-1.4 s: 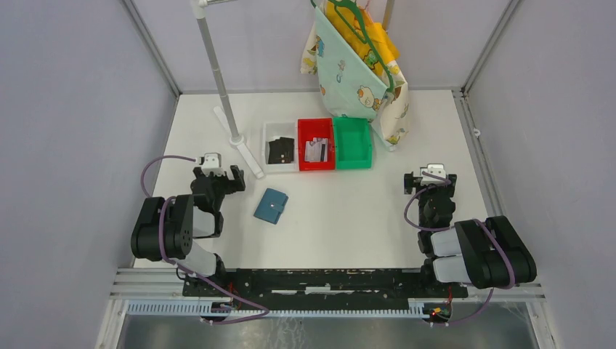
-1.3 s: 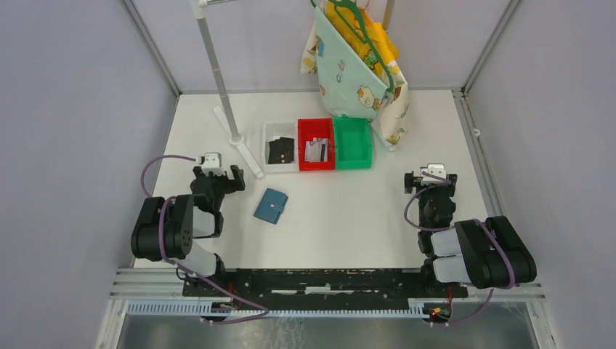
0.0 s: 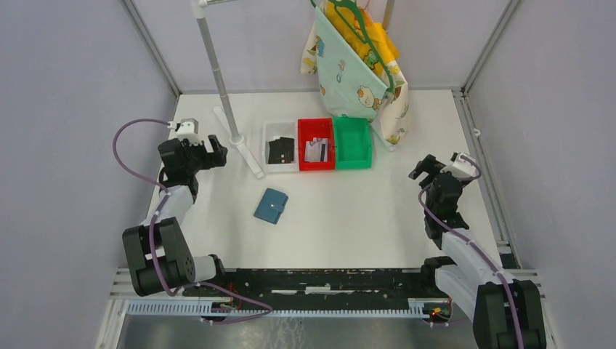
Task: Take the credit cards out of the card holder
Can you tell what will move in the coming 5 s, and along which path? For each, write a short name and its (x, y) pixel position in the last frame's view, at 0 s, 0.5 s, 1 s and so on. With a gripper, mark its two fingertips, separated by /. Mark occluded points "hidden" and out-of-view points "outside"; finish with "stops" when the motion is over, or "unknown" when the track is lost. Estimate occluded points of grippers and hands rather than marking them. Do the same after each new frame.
blue card holder: (270, 205) (270, 205) (270, 205) (270, 205) hidden hidden (274, 207) (275, 205) (276, 200) (270, 182) (267, 164)
robot's left gripper: (202, 150)/(225, 149) (201, 159)/(224, 158) (204, 169)/(226, 168) (203, 168)/(226, 167) (205, 168)/(227, 168) (208, 168)/(230, 167) (211, 169)/(232, 168) (213, 170)/(233, 170) (221, 171)/(239, 169) (238, 173)/(253, 170) (243, 165)/(254, 154)
robot's right gripper: (420, 162)/(444, 175) (359, 188)/(384, 190) (283, 211)/(308, 202) (250, 205)/(273, 192) (262, 209)/(284, 195) (276, 216)/(297, 200) (274, 212)/(294, 196) (275, 213)/(293, 198) (275, 205)/(292, 193) (265, 183)/(284, 173) (270, 157)/(291, 150)

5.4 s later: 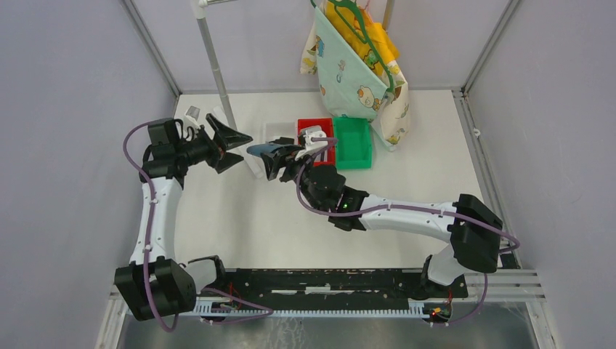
blue card holder: (264, 150) (258, 150) (251, 148) (252, 140) (254, 141) (257, 156) (260, 165) (265, 164) stops
robot's left gripper: (243, 156)/(251, 139) (246, 155)/(251, 136) (251, 151)/(254, 133) (249, 134)/(249, 131) (250, 129)/(251, 128) (259, 149)/(260, 150) (261, 153)/(262, 155) (261, 153)/(262, 156) (261, 150)/(265, 158) (267, 164)/(269, 168) (269, 172)/(271, 175)
robot's right gripper: (262, 151)/(284, 145) (252, 154)/(274, 145) (246, 150)/(269, 140) (240, 157)/(268, 143) (273, 166)/(288, 150) (269, 190)/(270, 175) (264, 191)/(267, 175) (260, 184)/(260, 180) (272, 180)/(272, 178) stops

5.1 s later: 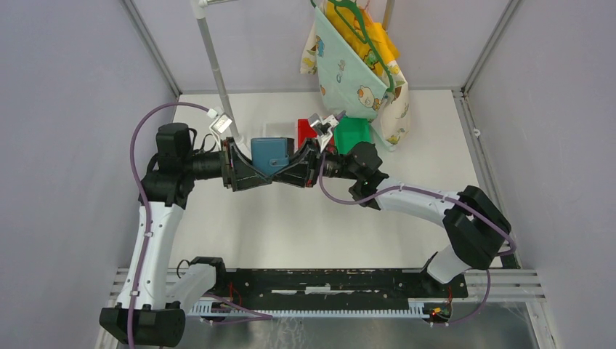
blue card holder: (269, 159) (266, 151) (262, 144) (260, 145) (258, 145) (258, 145) (265, 150) (271, 191) (274, 235) stops
robot's left gripper: (268, 173)/(271, 179) (269, 176)/(270, 178) (260, 164)/(262, 165) (258, 165)/(260, 166) (258, 165)/(260, 166) (259, 164)/(261, 164) (260, 164)/(262, 165) (261, 162)/(261, 162) (249, 166)/(266, 178) (244, 166)/(263, 177) (240, 165)/(258, 175)
robot's right gripper: (271, 175)/(271, 172) (272, 173)/(272, 170) (265, 153)/(285, 142) (262, 148)/(282, 140) (261, 145)/(275, 140) (265, 139)/(265, 139) (273, 143)/(273, 143) (297, 141)/(298, 141) (290, 195)/(308, 179) (283, 239)/(290, 213) (275, 242)/(278, 216)

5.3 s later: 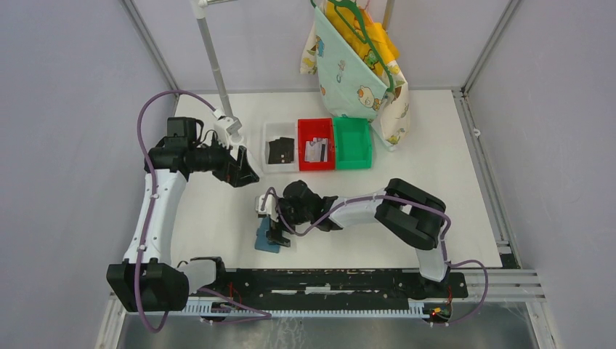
blue card holder: (269, 234) (269, 234) (268, 235) (268, 216) (273, 181) (277, 158) (277, 142) (273, 138) (270, 142) (270, 150) (273, 153)
robot's left gripper: (241, 167)/(258, 178) (240, 159)/(257, 171) (240, 158)/(257, 170) (242, 162)/(259, 173) (253, 182)/(266, 190) (258, 168)/(270, 173) (264, 154)/(272, 155) (267, 148)/(271, 147) (269, 148)/(270, 148) (268, 160)/(270, 161) (268, 163)/(269, 166)
robot's right gripper: (269, 241)/(270, 216) (278, 224)/(281, 213) (277, 228)/(279, 221) (282, 210)/(282, 210) (281, 181)/(281, 181) (292, 157)/(292, 157) (298, 140)/(298, 140) (294, 137)/(294, 137) (294, 143)/(292, 135) (288, 155)/(287, 136) (282, 154)/(279, 145)

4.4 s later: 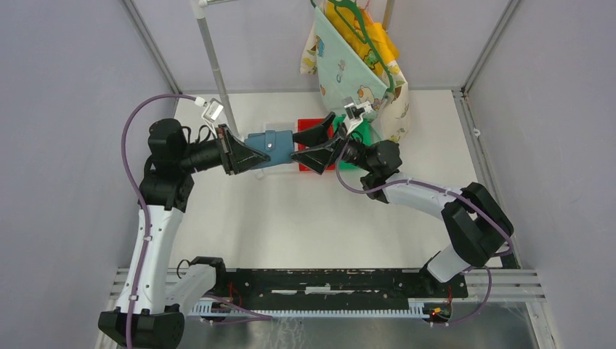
robot's right gripper: (290, 154)/(290, 136) (284, 153)/(281, 142) (285, 150)/(285, 150) (289, 157)/(289, 157) (291, 151)/(300, 131) (276, 169)/(287, 148) (271, 160)/(278, 145) (272, 155)/(276, 148) (273, 153)/(273, 153) (275, 147)/(275, 147) (295, 132)/(295, 132)

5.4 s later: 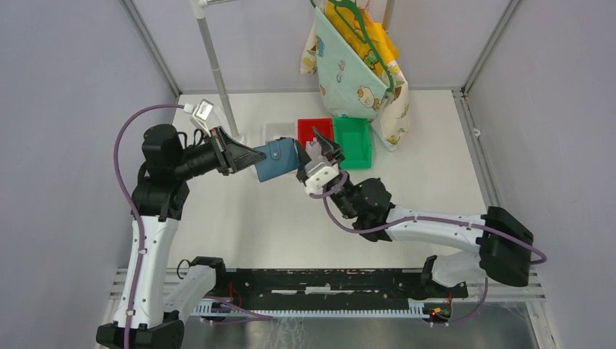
blue card holder: (276, 159) (275, 159) (272, 158) (272, 155) (272, 159) (272, 163) (272, 170) (273, 172) stops
robot's left gripper: (263, 154)/(265, 154) (262, 154)/(264, 154) (261, 153)/(263, 153) (261, 153)/(263, 153) (259, 150)/(261, 150) (262, 158)/(263, 159) (259, 164)/(261, 166) (262, 167)/(263, 169) stops
robot's right gripper: (294, 140)/(309, 128) (280, 163)/(292, 144) (271, 161)/(279, 146) (269, 153)/(271, 148) (272, 148)/(272, 148) (296, 131)/(296, 131) (317, 113)/(339, 90) (302, 173)/(307, 138) (277, 183)/(276, 147) (276, 169)/(274, 151) (275, 153)/(275, 152)

